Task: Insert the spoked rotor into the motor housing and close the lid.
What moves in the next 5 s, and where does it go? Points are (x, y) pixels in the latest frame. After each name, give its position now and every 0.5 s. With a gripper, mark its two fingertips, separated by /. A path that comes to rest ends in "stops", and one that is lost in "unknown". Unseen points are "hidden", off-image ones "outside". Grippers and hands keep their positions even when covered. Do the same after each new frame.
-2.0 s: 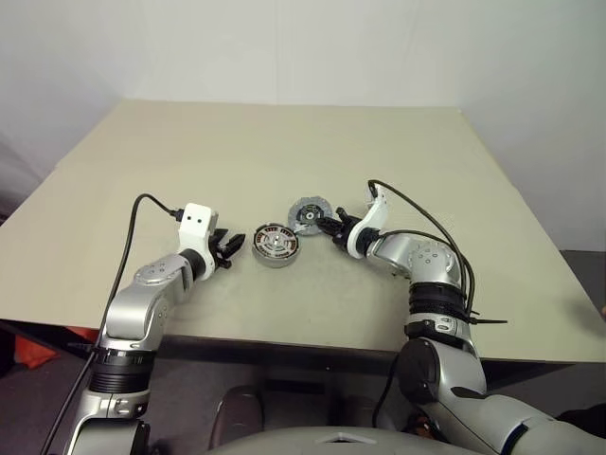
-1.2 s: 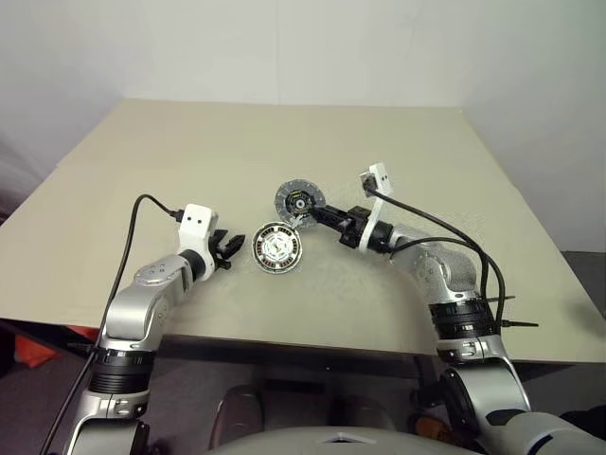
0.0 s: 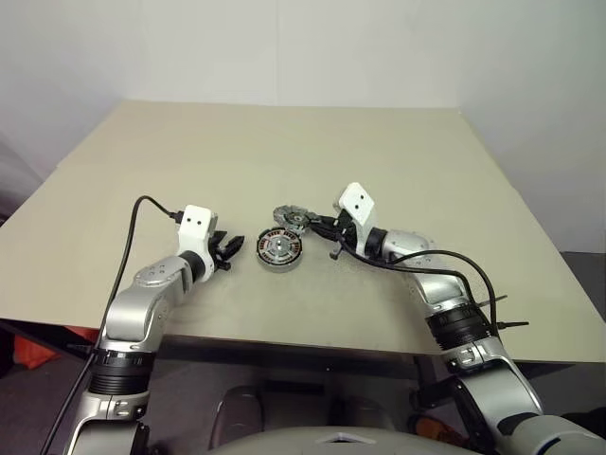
round gray lid: (296, 218) (292, 223) (290, 229) (289, 240) (287, 246) (285, 247) (282, 246) stops
right gripper: (309, 225)/(312, 218) (303, 226)/(305, 219) (301, 230)/(301, 223) (304, 242)/(305, 217) (307, 255)/(310, 216) (326, 256)/(331, 218) (295, 214)/(316, 189) (278, 236)/(296, 207) (264, 255)/(279, 224) stops

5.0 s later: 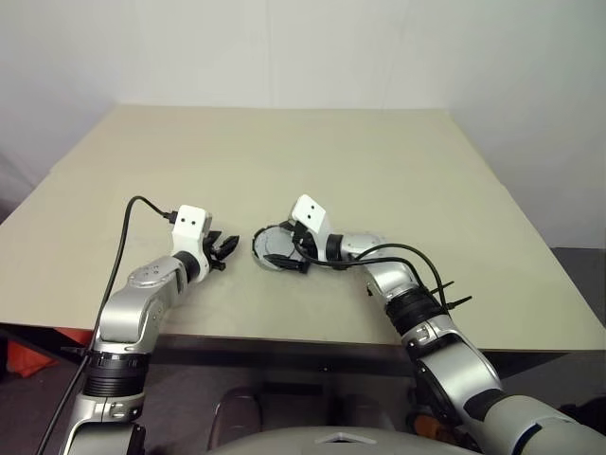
left gripper: (239, 236)/(222, 231) (238, 236)/(221, 231) (232, 237)/(215, 233) (229, 240)/(212, 236) (226, 241)/(210, 237) (225, 240)/(207, 237) (225, 241)/(207, 237) (227, 241)/(210, 237) (259, 209)/(248, 212) (262, 218)/(253, 222) (265, 227)/(258, 231)

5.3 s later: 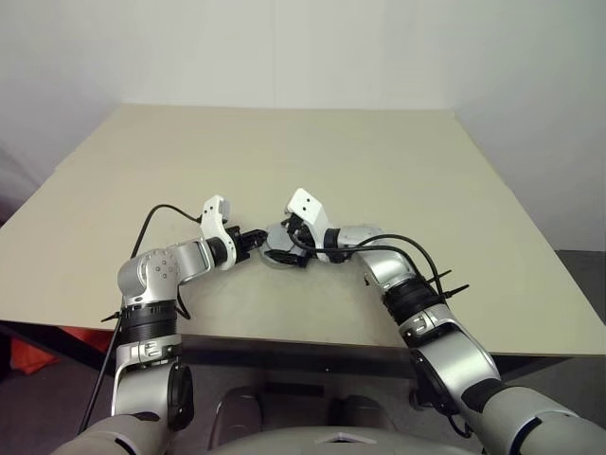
round gray lid: (282, 243) (282, 245) (286, 244) (286, 244) (281, 245) (279, 245) (276, 245) (276, 237) (278, 224) (274, 198) (264, 177)
round metal motor housing: (282, 247) (282, 249) (286, 249) (286, 249) (281, 249) (279, 249) (276, 249) (277, 242) (279, 228) (275, 204) (265, 184)
left gripper: (267, 232)/(260, 237) (269, 233)/(261, 238) (272, 234)/(264, 240) (271, 235)/(263, 241) (266, 236)/(259, 242) (263, 235)/(257, 241) (259, 234)/(254, 241) (255, 225)/(251, 233) (246, 208)/(242, 215) (240, 189)/(238, 198) (240, 177)/(239, 189)
right gripper: (263, 252)/(280, 223) (258, 242)/(277, 211) (292, 221)/(313, 209) (302, 240)/(321, 245) (285, 234)/(304, 248) (273, 231)/(295, 248) (260, 230)/(285, 250) (268, 228)/(284, 244) (273, 214)/(287, 231) (269, 188)/(283, 209) (260, 166)/(274, 192)

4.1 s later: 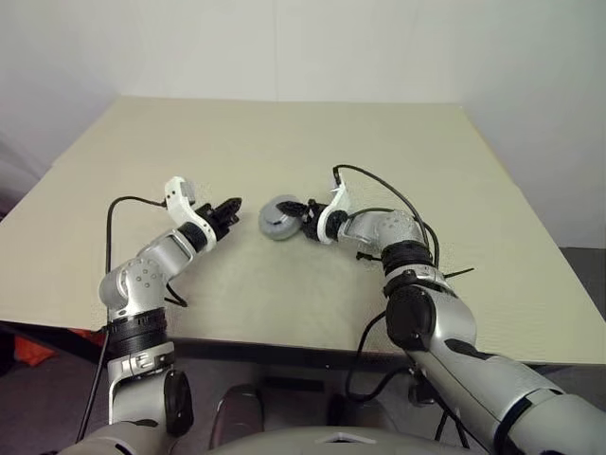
round gray lid: (282, 215) (272, 194) (262, 173) (258, 163) (255, 168) (254, 172) (251, 175) (249, 175) (254, 174) (259, 173) (259, 172)
round metal motor housing: (283, 220) (273, 200) (263, 180) (258, 170) (256, 174) (255, 178) (252, 181) (250, 181) (255, 180) (260, 178) (260, 177)
left gripper: (241, 198)/(238, 206) (240, 187)/(238, 196) (240, 175)/(239, 187) (243, 165)/(243, 182) (246, 161)/(246, 185) (250, 159)/(250, 188) (248, 163)/(247, 192) (246, 166)/(245, 193) (246, 162)/(247, 192) stops
right gripper: (276, 205)/(291, 223) (267, 183)/(281, 206) (258, 162)/(272, 189) (256, 151)/(268, 180) (253, 156)/(266, 184) (252, 159)/(266, 187) (249, 162)/(263, 190) (247, 163)/(261, 191) (251, 162)/(266, 190) (256, 160)/(270, 188) (256, 159)/(270, 186)

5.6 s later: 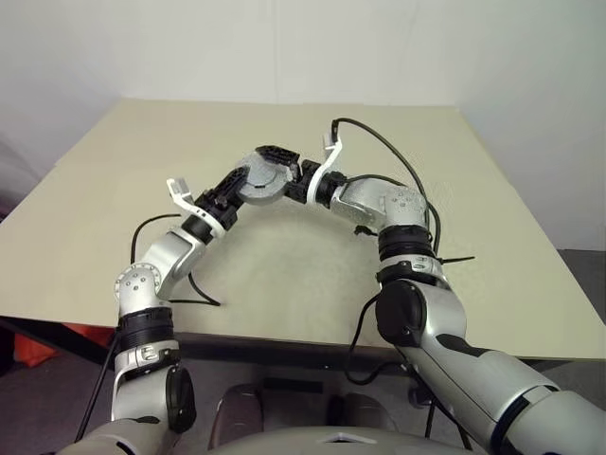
round gray lid: (260, 175) (241, 178) (210, 201) (198, 215) (196, 217) (194, 218) (193, 218) (199, 216) stops
round metal motor housing: (261, 180) (241, 184) (211, 207) (199, 220) (197, 222) (195, 223) (194, 223) (200, 221) stops
left gripper: (248, 167)/(249, 189) (228, 171)/(229, 192) (199, 193)/(203, 214) (186, 209)/(190, 227) (182, 203)/(186, 232) (177, 201)/(182, 233) (159, 204)/(164, 235) (191, 189)/(176, 205) (244, 193)/(214, 188) (270, 210)/(241, 196) (277, 225)/(251, 210)
right gripper: (256, 149)/(271, 187) (267, 150)/(280, 177) (274, 155)/(288, 181) (273, 161)/(288, 188) (271, 166)/(287, 192) (270, 173)/(286, 199) (269, 178)/(286, 202) (300, 174)/(317, 187) (336, 201)/(349, 191) (342, 225)/(352, 205) (339, 229)/(350, 208)

